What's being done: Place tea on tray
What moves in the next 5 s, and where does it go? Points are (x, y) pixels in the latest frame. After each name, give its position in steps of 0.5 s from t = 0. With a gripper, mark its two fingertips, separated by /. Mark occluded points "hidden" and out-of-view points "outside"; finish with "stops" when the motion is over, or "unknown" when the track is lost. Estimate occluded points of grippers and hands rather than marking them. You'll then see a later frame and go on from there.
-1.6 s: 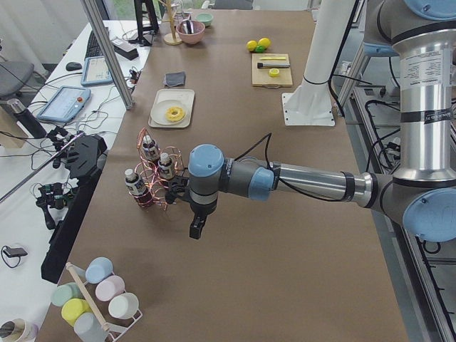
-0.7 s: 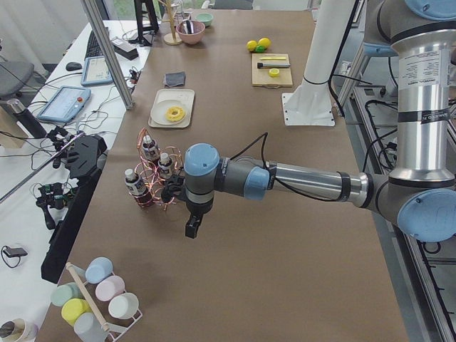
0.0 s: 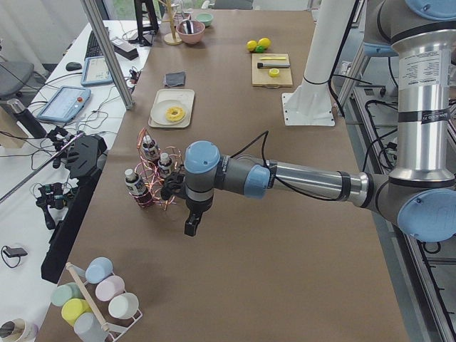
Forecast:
robot's left gripper: (193, 233)/(203, 211) (193, 234)/(203, 211) (194, 235)/(204, 212) (195, 237)/(205, 214) (196, 237)/(206, 214) (189, 216)/(201, 194) (182, 186)/(191, 163) (178, 165)/(190, 145) (174, 154)/(184, 135) (171, 148)/(180, 131) (170, 150)/(178, 134)

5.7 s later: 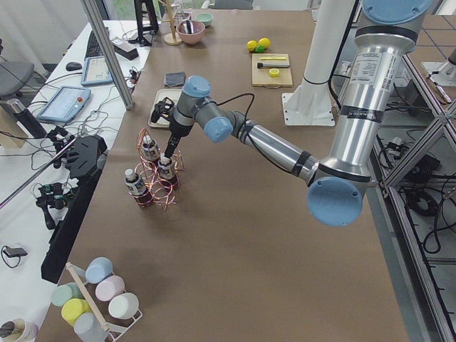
dark tea bottle with white cap: (168, 172) (168, 172) (168, 172) (168, 172) (168, 169) (165, 158) (163, 148) (181, 130) (205, 112) (214, 101) (222, 90)
robot's left gripper: (166, 158)/(173, 142) (161, 163)/(168, 147) (160, 166)/(167, 151) (162, 165)/(167, 153) (163, 161)/(166, 156) (160, 153)/(163, 147) (156, 134)/(159, 129) (173, 114)/(175, 108) (204, 94)/(205, 89) (216, 79)/(216, 75) (219, 75)/(220, 71)

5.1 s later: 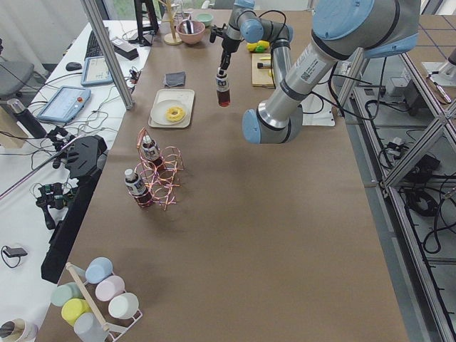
dark tea bottle with white cap: (223, 89) (226, 91) (229, 93) stops
robot's left gripper: (220, 75)/(221, 72) (229, 79)/(229, 75) (230, 82)/(231, 78) (229, 83)/(230, 79) (229, 84)/(230, 76) (224, 79)/(226, 68) (205, 97)/(211, 86) (186, 133)/(192, 121) (172, 169)/(182, 156) (181, 208)/(190, 191) (195, 230)/(201, 208)
robot's right gripper: outside outside outside outside outside outside outside (204, 11)/(205, 7) (203, 28)/(204, 23) (209, 44)/(209, 37) (217, 58)/(218, 51)

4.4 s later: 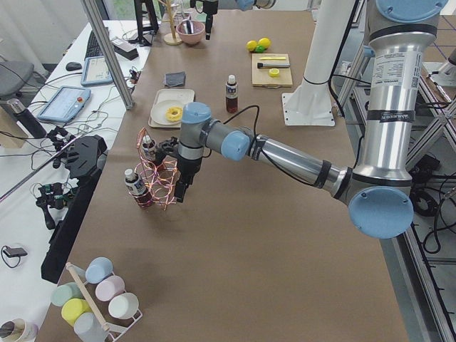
robot's left gripper: (180, 201)/(189, 184) (192, 227)/(198, 206) (200, 239)/(206, 216) (199, 243)/(205, 220) (197, 244)/(204, 221) (195, 245)/(201, 221) (194, 245)/(200, 222) (193, 244)/(199, 221) (191, 245)/(198, 222) (188, 244)/(195, 221) (185, 242)/(192, 219)
robot's right gripper: (207, 40)/(207, 34) (216, 56)/(216, 49) (225, 68)/(225, 60) (230, 78)/(230, 68) (229, 79)/(229, 72) (230, 80)/(230, 73) (232, 82)/(232, 74) stops

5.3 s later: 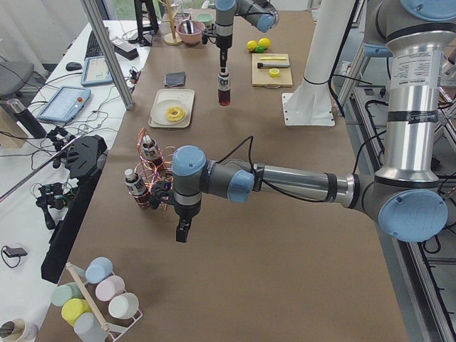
dark tea bottle with white cap: (224, 88) (206, 80) (188, 71) (177, 72) (175, 77) (174, 82) stops
robot's left gripper: (183, 240)/(191, 218) (177, 238)/(185, 216) (174, 237)/(182, 214) (172, 236)/(180, 214) (165, 236)/(174, 214) (160, 235)/(169, 213) (159, 235)/(169, 213) (158, 233)/(168, 211) (158, 231)/(168, 210) (162, 230)/(171, 207) (177, 227)/(185, 204)
robot's right gripper: (223, 73)/(223, 70) (205, 62)/(206, 58) (181, 55)/(181, 52) (168, 57)/(169, 54) (167, 65)/(168, 62) (169, 69)/(170, 66) (169, 70)/(170, 63) (170, 59)/(172, 49) (190, 44)/(191, 35) (207, 26)/(204, 16) (221, 4)/outside

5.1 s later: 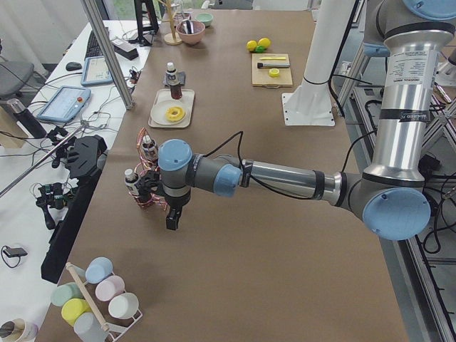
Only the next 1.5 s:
robot's left gripper: (179, 228)/(186, 204) (188, 235)/(194, 211) (192, 239)/(197, 214) (192, 240)/(197, 215)
robot's right gripper: (222, 3)/outside (231, 0)/outside stops

